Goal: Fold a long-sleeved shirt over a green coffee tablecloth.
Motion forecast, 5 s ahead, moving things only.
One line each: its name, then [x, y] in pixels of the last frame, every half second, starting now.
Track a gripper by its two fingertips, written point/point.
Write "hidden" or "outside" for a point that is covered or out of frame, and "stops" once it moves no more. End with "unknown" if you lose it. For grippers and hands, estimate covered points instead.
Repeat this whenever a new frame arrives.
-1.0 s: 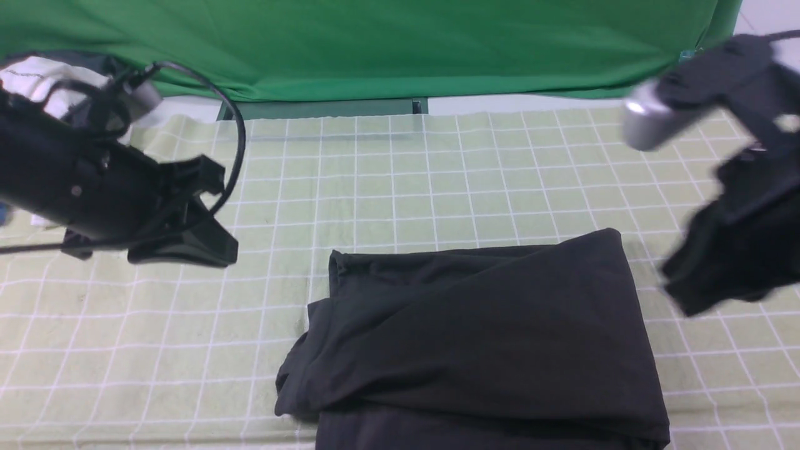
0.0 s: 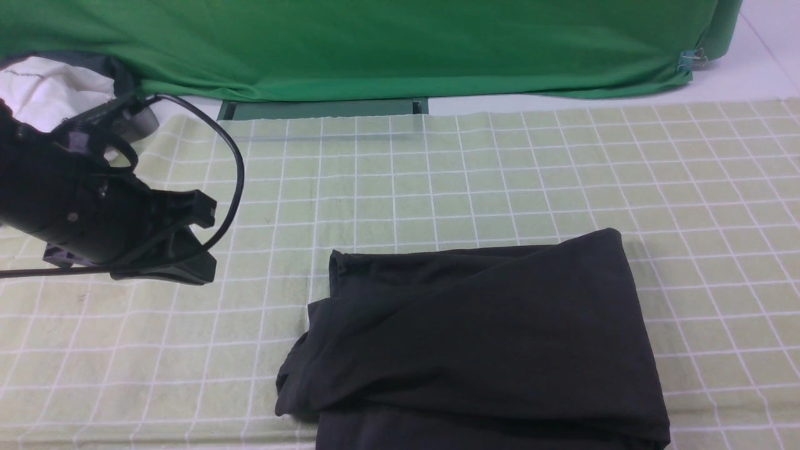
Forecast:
robot's left gripper: [205, 270]/[207, 270] [203, 272]/[205, 272] [206, 271]/[207, 271] [222, 259]/[223, 259] [218, 240]/[219, 240] [218, 240]/[219, 240] [219, 242]/[220, 242] [189, 167]/[190, 167] [86, 127]/[88, 128] outside outside

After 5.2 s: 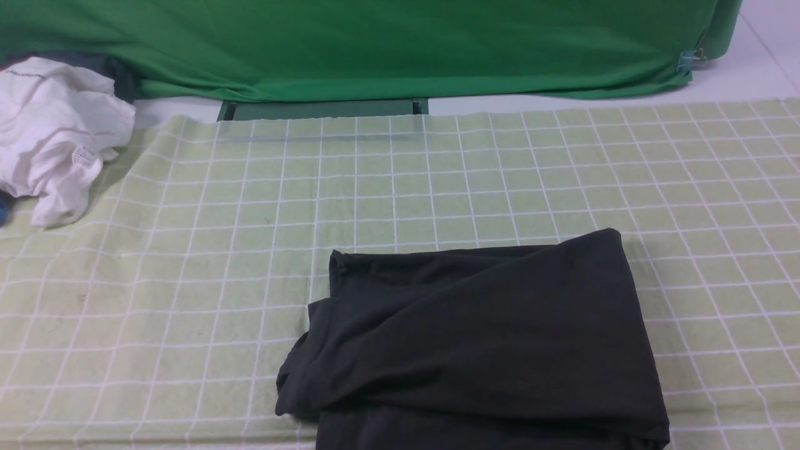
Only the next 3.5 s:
robot's left gripper: outside outside [14, 359]/[16, 359] [35, 380]/[37, 381] [25, 381]/[26, 381] stops

